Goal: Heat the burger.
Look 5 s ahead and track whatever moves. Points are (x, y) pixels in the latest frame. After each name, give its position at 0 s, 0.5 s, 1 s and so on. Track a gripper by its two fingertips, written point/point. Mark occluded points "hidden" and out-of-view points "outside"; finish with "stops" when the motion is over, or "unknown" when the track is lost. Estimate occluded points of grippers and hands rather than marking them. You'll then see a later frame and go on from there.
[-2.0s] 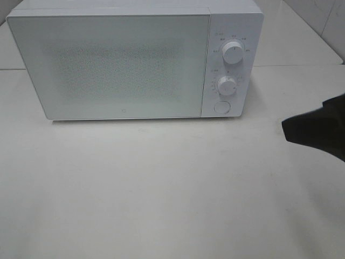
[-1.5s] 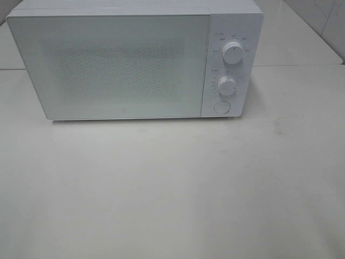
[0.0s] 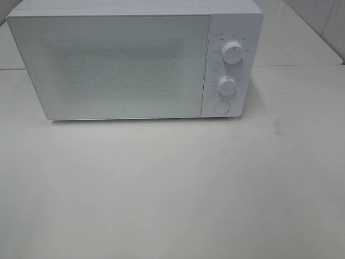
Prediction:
black robot gripper: outside outside outside outside (329, 84)/(344, 89) (310, 90)/(343, 94) (275, 103)/(329, 105) (233, 104)/(286, 104) (246, 94)/(277, 111) (251, 93)/(263, 113) (248, 106)/(248, 113)

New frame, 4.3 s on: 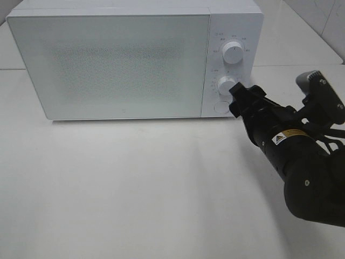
white microwave door: (115, 67) (115, 67) (115, 67) (115, 67) (115, 67) (115, 68) (110, 77) (86, 107) (81, 111) stops
black robot gripper: (253, 88)/(272, 116) (248, 100)/(248, 108) (249, 115)/(249, 121) (231, 113)/(231, 119) (224, 108)/(224, 113) (220, 105)/(220, 109) (219, 104)/(219, 108) (219, 104)/(219, 108) (220, 104)/(220, 108) (215, 104)/(215, 109) (210, 105)/(211, 110)

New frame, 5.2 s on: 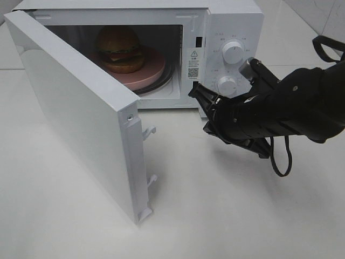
burger: (120, 49) (120, 49) (120, 49) (120, 49) (120, 49) (120, 49) (120, 49) (120, 49) (120, 49) (121, 49) (130, 46)
pink plate: (124, 67) (124, 67) (124, 67) (124, 67) (124, 67) (124, 67) (124, 67) (124, 67) (124, 67) (125, 67) (131, 65)
black robot gripper: (208, 105)/(209, 111) (188, 117)/(205, 132) (221, 132)/(226, 127) (225, 137)/(222, 128) (224, 132)/(221, 122) (197, 118)/(194, 107) (169, 109)/(167, 96) (147, 106)/(146, 90) (137, 104)/(136, 88) (136, 96)/(135, 87) (136, 90)/(136, 85)

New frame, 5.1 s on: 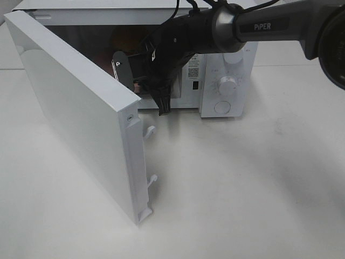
burger: (132, 45) (128, 53) (123, 61) (125, 67) (129, 73) (139, 79) (157, 88) (175, 97) (192, 105) (210, 112) (239, 125)
pink plate: (132, 65) (130, 72) (129, 80) (131, 87) (135, 93) (146, 103) (164, 116) (184, 128) (203, 139) (223, 151) (256, 168)
black robot gripper: (136, 89)/(136, 84) (140, 96)/(140, 91) (144, 102)/(143, 97) (151, 108)/(150, 103) (158, 114)/(157, 108) (173, 125)/(171, 119) (194, 143)/(192, 137) (217, 162)/(213, 154) (239, 180)/(233, 170) (261, 198)/(255, 187) (298, 221)/(291, 208)

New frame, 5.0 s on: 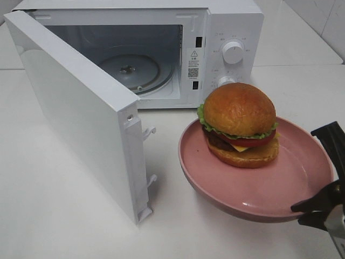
burger: (239, 125) (284, 128) (344, 132) hidden hidden hidden hidden hidden hidden hidden hidden
pink plate: (256, 168) (299, 169) (344, 165) (344, 156) hidden hidden hidden (344, 194) (344, 194) (344, 194) hidden
black robot gripper: (298, 221)/(291, 208) (330, 223)/(325, 209) outside outside outside (342, 193)/(340, 181) (336, 203)/(336, 191) (330, 212)/(332, 201) (318, 196)/(329, 185) (317, 194)/(332, 180) (332, 219)/(340, 197)

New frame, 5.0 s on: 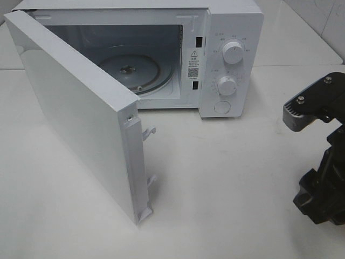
black robot gripper: (332, 219)/(340, 197) (330, 192)/(323, 178) outside outside outside outside outside outside outside outside outside

